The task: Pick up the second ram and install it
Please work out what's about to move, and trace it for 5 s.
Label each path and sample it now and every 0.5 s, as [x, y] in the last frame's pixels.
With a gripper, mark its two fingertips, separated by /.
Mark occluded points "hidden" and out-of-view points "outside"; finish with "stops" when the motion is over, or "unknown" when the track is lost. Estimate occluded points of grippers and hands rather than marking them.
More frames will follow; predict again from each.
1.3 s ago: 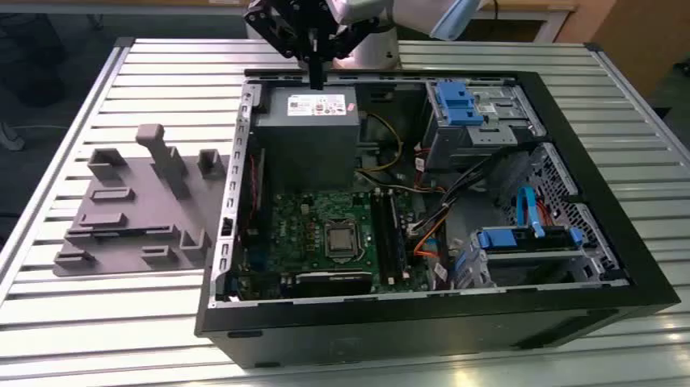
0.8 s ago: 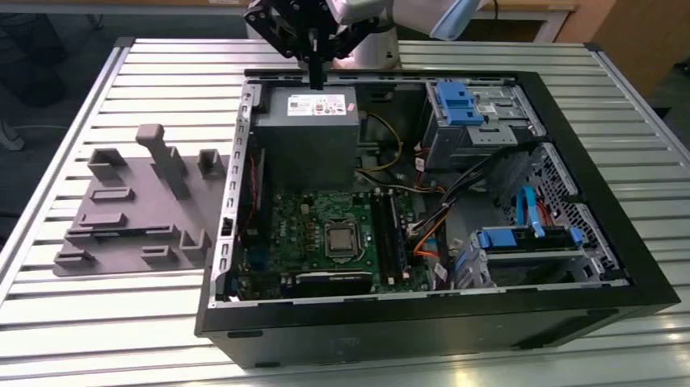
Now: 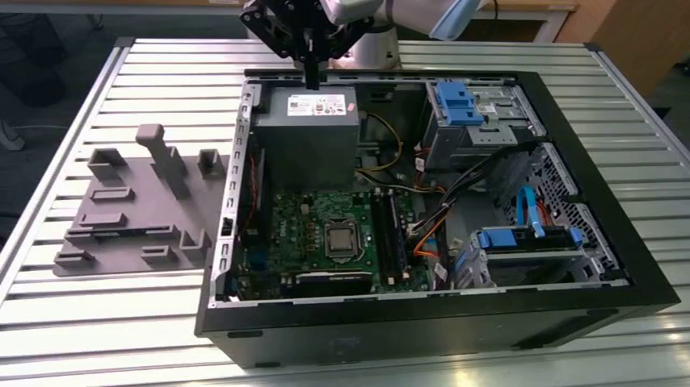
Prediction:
gripper: [312, 87]/[312, 87] [309, 87]/[308, 87] [306, 87]/[306, 87] [303, 87]/[303, 87] [300, 87]/[300, 87] [299, 87]/[298, 87] [297, 87]/[297, 87] [296, 87]/[296, 87] stops

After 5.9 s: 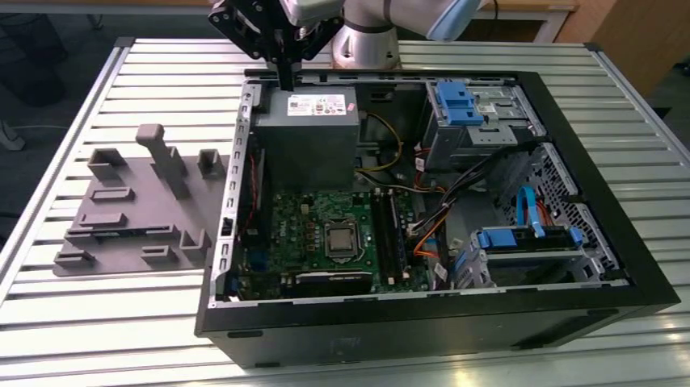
gripper: [287, 88]/[287, 88] [285, 88]/[285, 88] [283, 88]/[282, 88] [279, 89]/[279, 88] [273, 89]/[273, 89] [269, 90]/[268, 90] [265, 90]/[264, 90] [261, 91]/[260, 91] [256, 91]/[256, 91] [252, 92]/[251, 92] [246, 92]/[246, 92]

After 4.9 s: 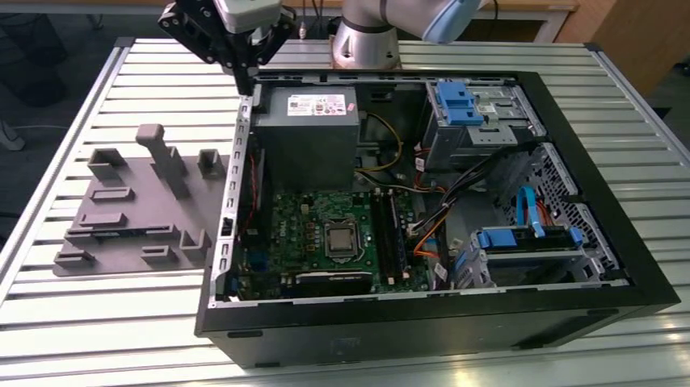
gripper: [247, 92]/[247, 92] [240, 93]/[240, 93] [231, 93]/[231, 93] [224, 94]/[223, 94] [213, 98]/[213, 98] [200, 103]/[199, 103] [184, 108]/[184, 108] [169, 112]/[168, 112] [156, 117]/[155, 117] [140, 119]/[140, 119] [119, 121]/[119, 121]

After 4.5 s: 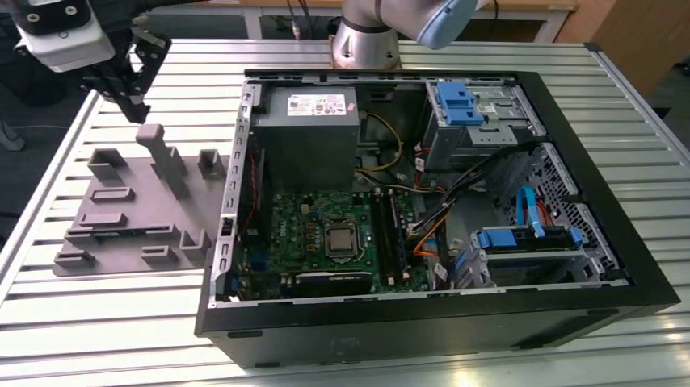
gripper: [140, 119]/[140, 119] [119, 121]/[119, 121] [102, 123]/[101, 123] [84, 126]/[83, 126] [75, 131]/[74, 131] [66, 136]/[66, 136] [56, 140]/[55, 140] stops

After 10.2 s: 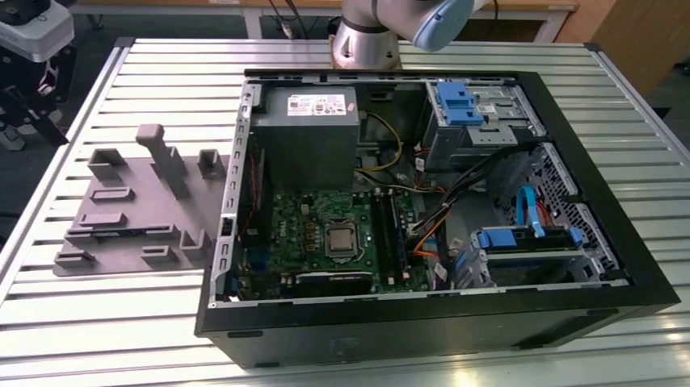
gripper: [58, 143]/[58, 143] [59, 144]/[58, 144] [59, 145]/[59, 145] [60, 145]/[60, 146] [61, 146]/[60, 147] [61, 147]/[61, 148] [63, 149]/[62, 149] [64, 151]/[64, 152] [66, 153]/[66, 154] stops

